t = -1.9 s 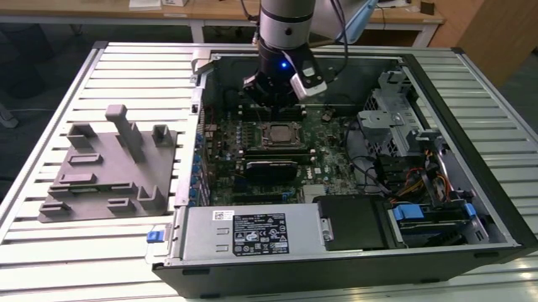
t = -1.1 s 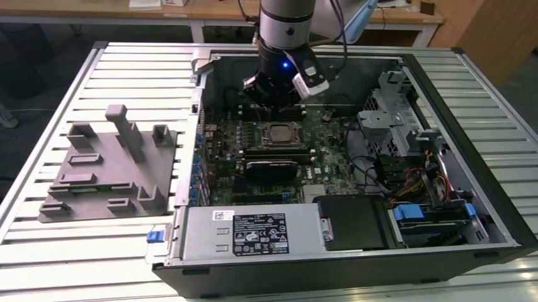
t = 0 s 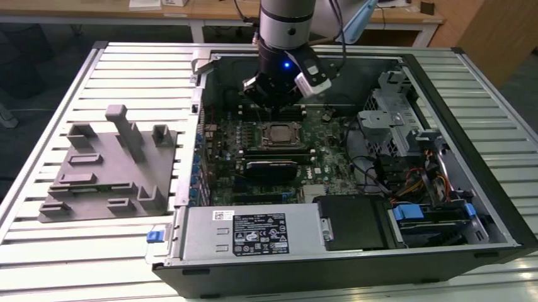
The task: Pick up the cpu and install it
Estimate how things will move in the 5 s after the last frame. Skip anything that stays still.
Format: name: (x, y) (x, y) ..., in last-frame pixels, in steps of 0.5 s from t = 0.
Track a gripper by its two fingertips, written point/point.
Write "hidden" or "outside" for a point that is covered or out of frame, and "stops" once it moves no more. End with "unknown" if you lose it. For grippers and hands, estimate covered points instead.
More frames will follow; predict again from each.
gripper: (273, 122)/(273, 122) (273, 122)/(273, 122) (273, 122)/(273, 122) (272, 122)/(271, 122) (269, 122)/(269, 122) (264, 123)/(264, 123) (263, 123)/(263, 123) (258, 122)/(258, 122) (253, 122)/(252, 122) (251, 120)/(251, 120) (250, 117)/(250, 117)

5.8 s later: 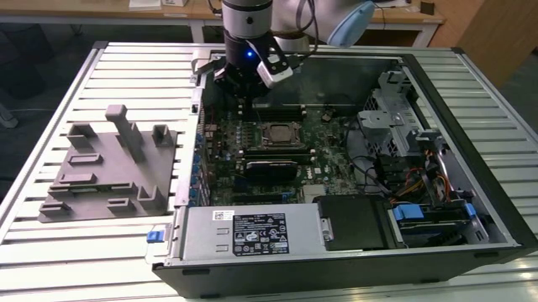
gripper: (248, 113)/(248, 113) (248, 111)/(248, 111) (248, 110)/(248, 110) (249, 110)/(248, 110) (251, 110)/(250, 110) (251, 110)/(251, 110) (252, 110)/(252, 110) (253, 110)/(253, 110) (254, 110)/(254, 110) (257, 110)/(256, 110) (260, 110)/(259, 110)

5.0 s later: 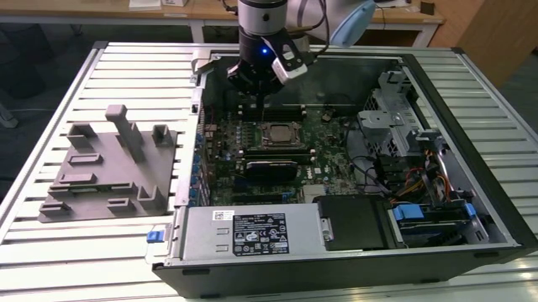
metal CPU socket lever: (263, 113) (268, 114) (273, 115) stops
gripper: (260, 110)/(259, 110) (261, 110)/(261, 110) (262, 109)/(261, 109) (262, 110)/(262, 110) (265, 111)/(265, 111) (267, 112)/(267, 112) (267, 113)/(267, 113) (270, 113)/(270, 113) (272, 113)/(272, 113) stops

